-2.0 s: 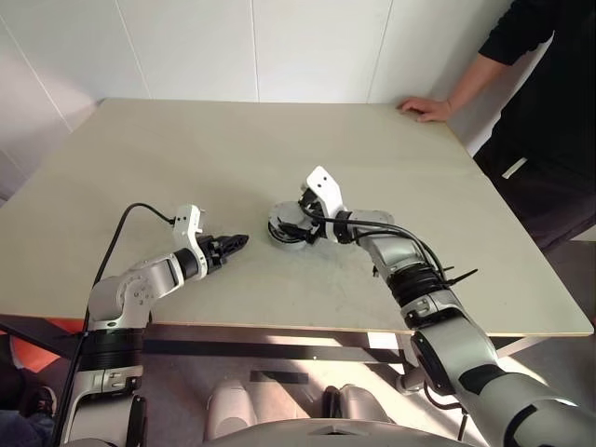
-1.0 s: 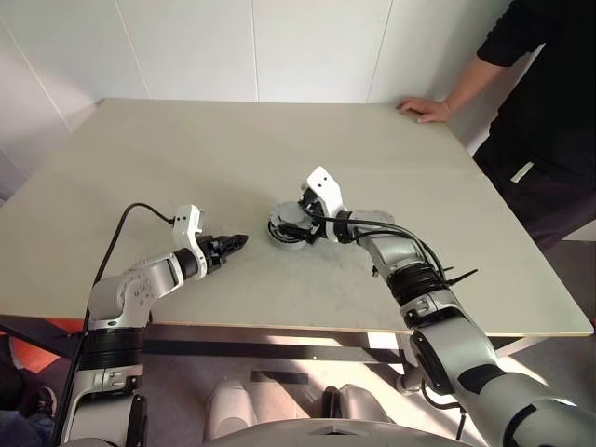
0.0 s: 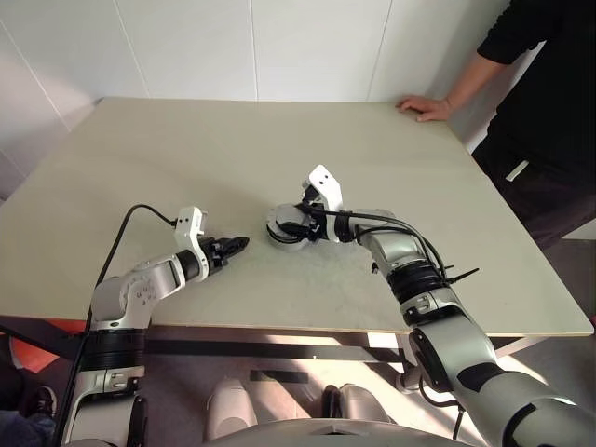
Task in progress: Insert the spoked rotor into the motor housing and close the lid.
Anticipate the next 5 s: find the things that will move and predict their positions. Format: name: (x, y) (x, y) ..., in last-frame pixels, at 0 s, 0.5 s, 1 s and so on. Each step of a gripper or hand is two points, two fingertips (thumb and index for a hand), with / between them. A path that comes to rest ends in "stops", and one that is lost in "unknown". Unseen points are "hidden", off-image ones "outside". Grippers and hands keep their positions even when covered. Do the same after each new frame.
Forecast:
round grey motor lid: (287, 221) (291, 224) (288, 219) (291, 224) (293, 229) (295, 230) (298, 230) stops
round grey motor housing: (289, 233) (292, 234) (292, 233) (293, 234) (294, 236) (296, 236) (298, 237) stops
left gripper: (250, 238)/(248, 242) (249, 240)/(247, 244) (250, 241)/(248, 244) (250, 242)/(248, 244) (250, 242)/(248, 245) (251, 243)/(249, 247) (252, 245)/(251, 248) (256, 244)/(254, 247) (271, 233)/(268, 237) (286, 222)/(282, 227) (292, 218)/(288, 223)
right gripper: (278, 225)/(295, 205) (282, 230)/(297, 209) (277, 223)/(292, 203) (281, 230)/(295, 208) (284, 236)/(298, 212) (286, 236)/(300, 213) (288, 236)/(302, 214) stops

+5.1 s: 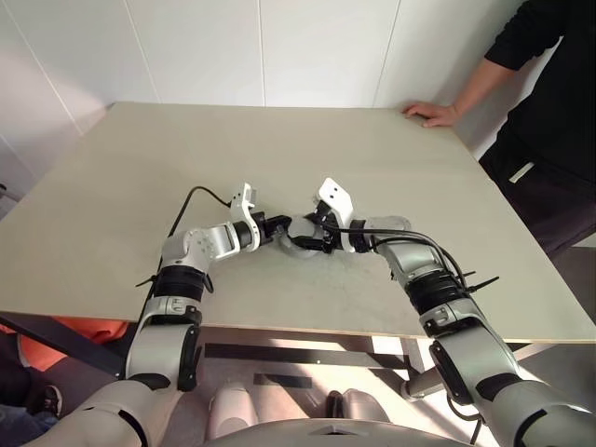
round grey motor lid: (300, 233) (301, 232) (299, 230) (300, 232) (301, 235) (301, 236) (299, 237) (300, 241) (302, 246) stops
right gripper: (290, 239)/(304, 216) (293, 241)/(310, 213) (313, 204)/(332, 183) (319, 210)/(338, 203) (322, 215)/(340, 225) (317, 222)/(334, 237) (306, 227)/(323, 242) (299, 225)/(319, 242) (296, 224)/(317, 243) (298, 226)/(318, 243) (303, 230)/(317, 243)

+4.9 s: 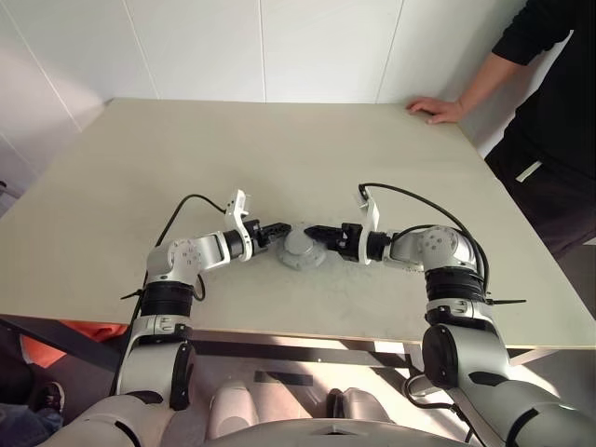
round grey motor lid: (302, 246) (300, 244) (295, 224) (287, 211) (278, 202) (271, 200) (268, 197) (265, 196) (212, 201) (199, 211) (191, 212)
round grey motor housing: (302, 250) (300, 249) (296, 230) (288, 218) (279, 209) (271, 207) (269, 204) (266, 203) (213, 208) (200, 217) (192, 219)
left gripper: (292, 226)/(288, 231) (274, 219)/(271, 224) (264, 217)/(261, 223) (250, 212)/(247, 221) (243, 205)/(241, 225) (251, 192)/(253, 217) (261, 191)/(260, 216) (270, 191)/(265, 215) (220, 196)/(217, 213) (206, 204)/(204, 220) (170, 196)/(170, 223)
right gripper: (304, 231)/(318, 243) (303, 227)/(317, 242) (300, 209)/(313, 226) (293, 197)/(305, 216) (285, 188)/(297, 207) (277, 185)/(290, 204) (276, 182)/(289, 202) (272, 174)/(286, 199) (285, 162)/(298, 186) (276, 169)/(290, 192) (274, 174)/(289, 191)

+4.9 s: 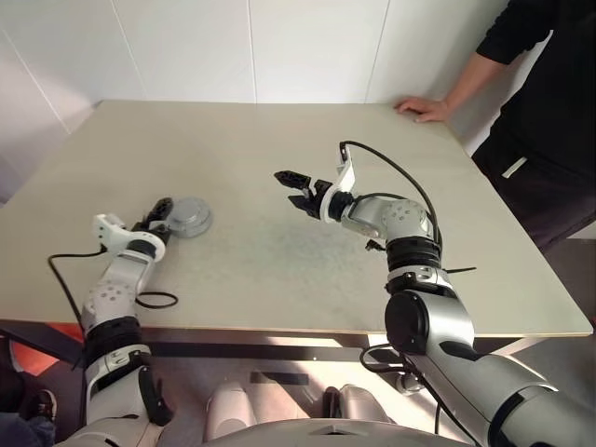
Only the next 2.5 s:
round grey motor lid: (188, 213) (202, 209) (196, 212) stops
round grey motor housing: (189, 220) (203, 215) stops
left gripper: (170, 198)/(173, 223) (168, 185)/(156, 219) (229, 216)/(204, 205) (242, 213)/(213, 195) (247, 205)/(218, 187) (248, 202)/(220, 184)
right gripper: (274, 174)/(288, 197) (273, 173)/(295, 170) (321, 216)/(336, 191) (327, 225)/(340, 196) (324, 222)/(337, 193) (323, 223)/(336, 196)
human hand: (415, 120)/(399, 112) (435, 126)/(417, 116) (450, 124)/(440, 110) outside outside outside

